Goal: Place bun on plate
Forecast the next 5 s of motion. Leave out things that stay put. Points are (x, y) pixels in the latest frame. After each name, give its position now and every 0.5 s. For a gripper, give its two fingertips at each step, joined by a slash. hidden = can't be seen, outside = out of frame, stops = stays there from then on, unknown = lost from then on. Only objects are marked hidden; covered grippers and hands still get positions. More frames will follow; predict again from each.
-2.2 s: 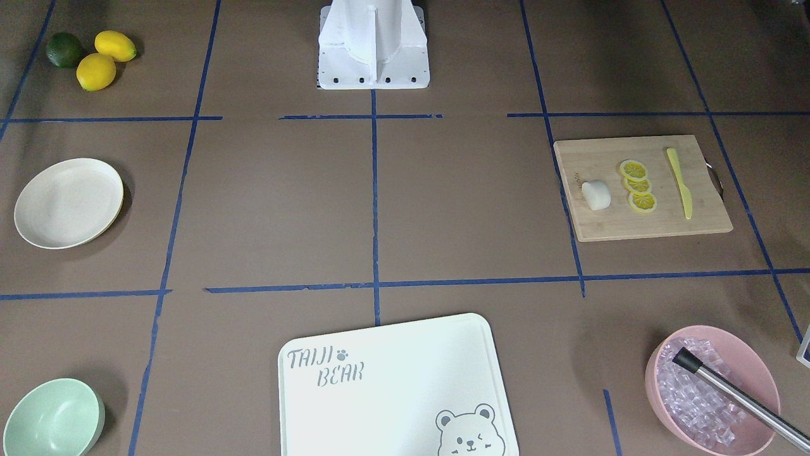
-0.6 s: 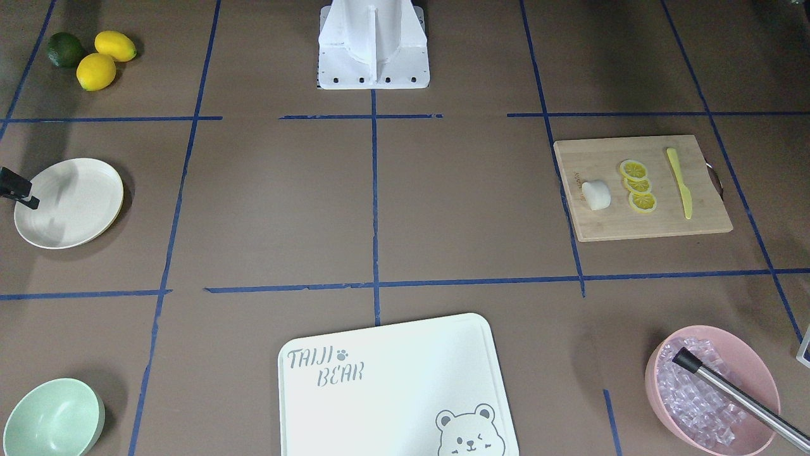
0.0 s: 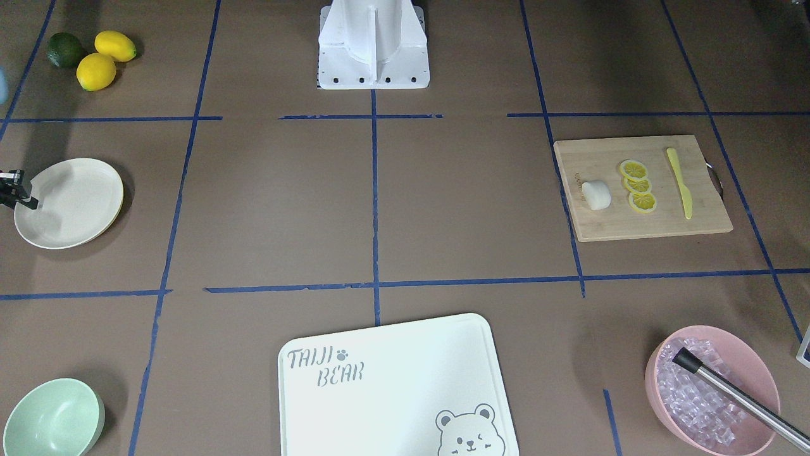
round white plate: (68, 203) (104, 198) (159, 195) (259, 194) (358, 193) (383, 193) (388, 193) stops
robot's right gripper: (43, 204)/(26, 207) (49, 205)/(46, 206) (114, 199)/(112, 199) (231, 197)/(229, 197) (326, 185)/(324, 185) (349, 187)/(346, 187) (335, 198)/(297, 195) (235, 204)/(182, 204) (68, 211)/(4, 221) outside outside

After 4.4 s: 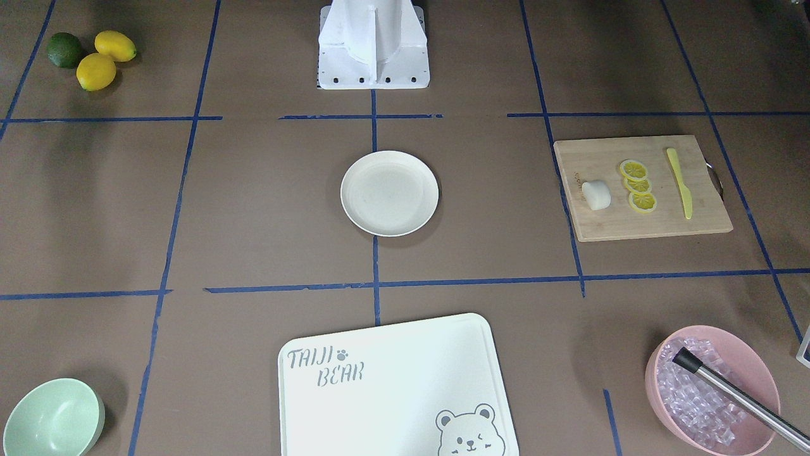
small white bun: (596, 194) (596, 194) (596, 194) (596, 194) (596, 194) (596, 194) (595, 195) (577, 197) (506, 198) (454, 196) (415, 190)
robot's left gripper: outside outside outside (769, 178)/(728, 173) (650, 185)/(610, 183) (608, 196)/(570, 196) (608, 197)/(574, 198) (588, 199)/(583, 199) (524, 203)/(521, 203) (417, 200)/(414, 201) (384, 195)/(378, 196)

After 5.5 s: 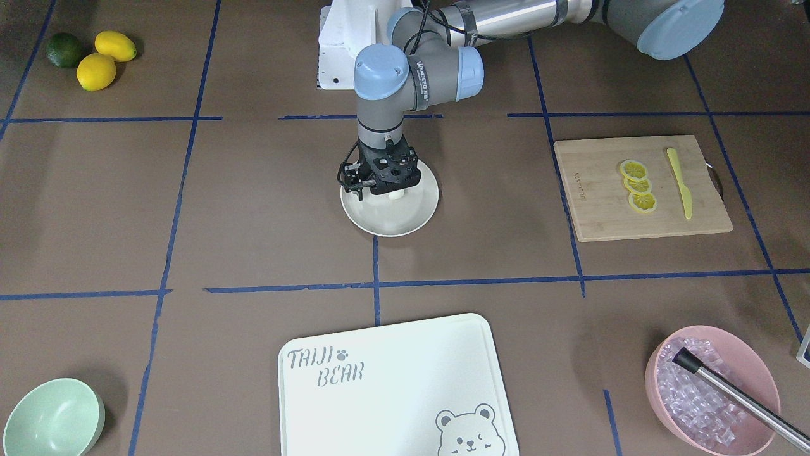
robot's left gripper: (394, 189)/(364, 197) (398, 185)/(358, 195) (399, 186)/(360, 195) (416, 176)/(375, 184) (519, 156)/(474, 158) (693, 154)/(641, 146) outside/(793, 148) outside stops

